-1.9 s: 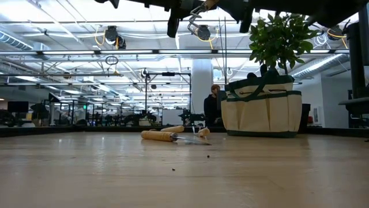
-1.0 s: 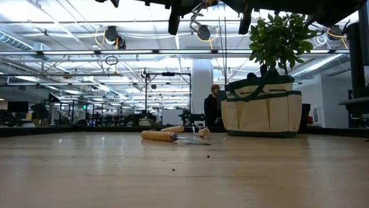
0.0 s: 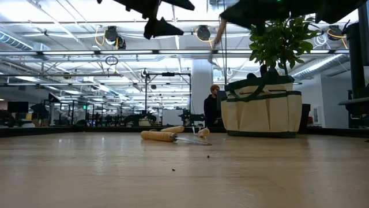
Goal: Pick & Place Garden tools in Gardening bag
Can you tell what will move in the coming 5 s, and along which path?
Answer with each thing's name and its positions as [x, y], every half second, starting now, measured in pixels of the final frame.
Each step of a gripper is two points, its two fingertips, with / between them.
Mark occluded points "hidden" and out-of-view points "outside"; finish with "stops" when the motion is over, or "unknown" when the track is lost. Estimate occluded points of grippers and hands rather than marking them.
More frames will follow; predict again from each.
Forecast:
wooden-handled hand rake: [219, 37] [228, 50] [238, 64] [236, 82] [229, 87] [228, 88] [228, 89] [229, 89] [232, 89] [236, 89] [236, 89]
beige and green gardening bag: [262, 106] [262, 106] [262, 106] [262, 106] [262, 106] [262, 106] [261, 106] [262, 106] [267, 106] [271, 106] [272, 106]
robot's left gripper: [184, 35]/[193, 12] [174, 46]/[184, 26] [171, 51]/[181, 33] [172, 50]/[182, 31] [170, 53]/[179, 34] [170, 52]/[179, 34] [170, 52]/[179, 33] [170, 52]/[179, 33] [170, 52]/[179, 34] [164, 58]/[172, 42] [161, 84]/[162, 79]
robot's right gripper: [221, 21]/[222, 23] [226, 41]/[228, 42] [234, 51]/[237, 51] [229, 70]/[232, 70] [230, 74]/[236, 75] [222, 63]/[229, 65] [216, 72]/[222, 74] [221, 71]/[223, 72] [222, 75]/[225, 76] [226, 54]/[232, 57] [240, 11]/[244, 17]

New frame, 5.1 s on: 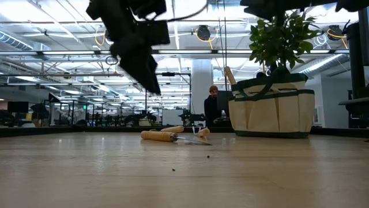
wide wooden-handled trowel: [174, 138] [174, 138] [174, 138] [174, 138] [175, 138] [187, 115] [200, 92] [216, 56] [233, 24] [246, 15] [250, 14]
robot's left gripper: [160, 96]/[153, 96] [160, 116]/[145, 124] [166, 117]/[151, 127] [162, 139]/[142, 150] [149, 148]/[140, 150] [143, 147]/[141, 147] [169, 102]/[168, 98] [192, 58]/[195, 51] [213, 19]/[217, 12] [229, 3]/outside [238, 1]/outside
robot's right gripper: [243, 7]/[246, 13] [245, 5]/[248, 12] [245, 7]/[248, 15] [245, 9]/[247, 16] [245, 9]/[247, 16] [245, 6]/[247, 14] outside outside outside [241, 8]/[240, 4] [237, 23]/[238, 17]

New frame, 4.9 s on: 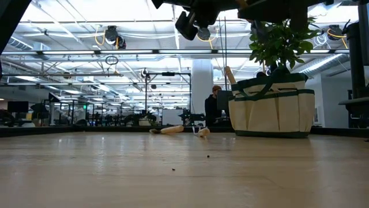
wide wooden-handled trowel: [250, 13] [253, 14] [255, 15] [252, 18] [248, 20] [242, 30] [233, 51] [230, 62] [233, 63] [236, 65] [242, 74]
robot's left gripper: [237, 2]/outside [241, 2]/outside [241, 6]/outside [239, 15]/outside [220, 4]/outside [206, 14]/outside [198, 27]/[201, 13] [188, 39]/[193, 26] [185, 42]/[189, 30] stops
robot's right gripper: [237, 23]/[237, 17] [237, 20]/[238, 17] [238, 22]/[239, 20] [238, 21]/[240, 20] [241, 16]/[243, 16] [229, 32]/[231, 33] [223, 52]/[225, 53] [221, 65]/[224, 65] [225, 64]/[227, 64] [229, 67]/[231, 67] [228, 68]/[232, 69]

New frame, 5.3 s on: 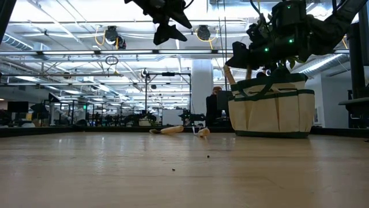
narrow wooden-handled trowel: [167, 130] [167, 130] [167, 130] [167, 130] [167, 130] [167, 129] [167, 129] [164, 132] [164, 131] [164, 131] [168, 114]
robot's left gripper: [186, 40]/[190, 28] [166, 67]/[171, 60] [161, 93]/[163, 93] [177, 102]/[173, 104] [179, 122]/[174, 124] [179, 128]/[174, 130] [178, 129]/[175, 130] [177, 133]/[175, 134] stops
robot's right gripper: [227, 68]/[233, 69] [229, 51]/[234, 54] [234, 20]/[238, 26] [235, 8]/[238, 15] [234, 10]/[237, 17] [234, 11]/[237, 18] [235, 13]/[238, 20] [237, 16]/[241, 22] stops

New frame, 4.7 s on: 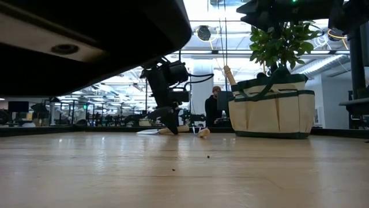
narrow wooden-handled trowel: [164, 131] [171, 103] [181, 68] [204, 11] [226, 1] [240, 4] [241, 5] [244, 9] [247, 13] [248, 24] [248, 43]
robot's left gripper: [175, 135]/[173, 137] [173, 130]/[172, 131] [189, 64]/[189, 64] outside outside outside outside outside outside [234, 3]/outside [213, 34]/[219, 19]
robot's right gripper: [238, 14]/[242, 21] [238, 13]/[242, 20] [240, 8]/[244, 16] [240, 0]/[243, 8] outside outside/[245, 2] outside outside outside [252, 1]/[252, 3] [243, 23]/[244, 25]

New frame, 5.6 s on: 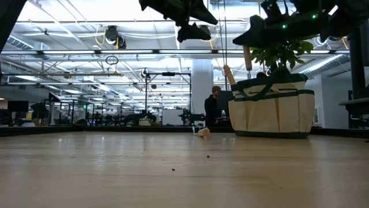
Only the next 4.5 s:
wooden-handled hand rake: [235, 88] [240, 87] [246, 88] [247, 89] [245, 89] hidden hidden hidden hidden hidden
narrow wooden-handled trowel: [248, 67] [251, 78] [250, 80] [252, 82] [251, 82] hidden hidden hidden hidden hidden
beige and green gardening bag: [272, 106] [276, 106] [285, 105] [287, 105] [284, 106] [284, 106] [287, 105] [290, 105] stops
robot's left gripper: [211, 37]/[217, 23] [212, 37]/[218, 23] [213, 36]/[219, 22] [211, 39]/[217, 24] [211, 39]/[217, 24] [212, 38]/[217, 25] [212, 38]/[217, 25] [204, 48]/[209, 35] [198, 77]/[209, 66] [187, 100]/[204, 89]
robot's right gripper: [235, 46]/[236, 46] [235, 64]/[236, 64] [234, 62]/[236, 63] [236, 68]/[238, 69] [235, 56]/[237, 57] [238, 72]/[240, 73] [239, 75]/[242, 76] [243, 50]/[249, 54] [254, 23]/[259, 29] [254, 21]/[258, 27]

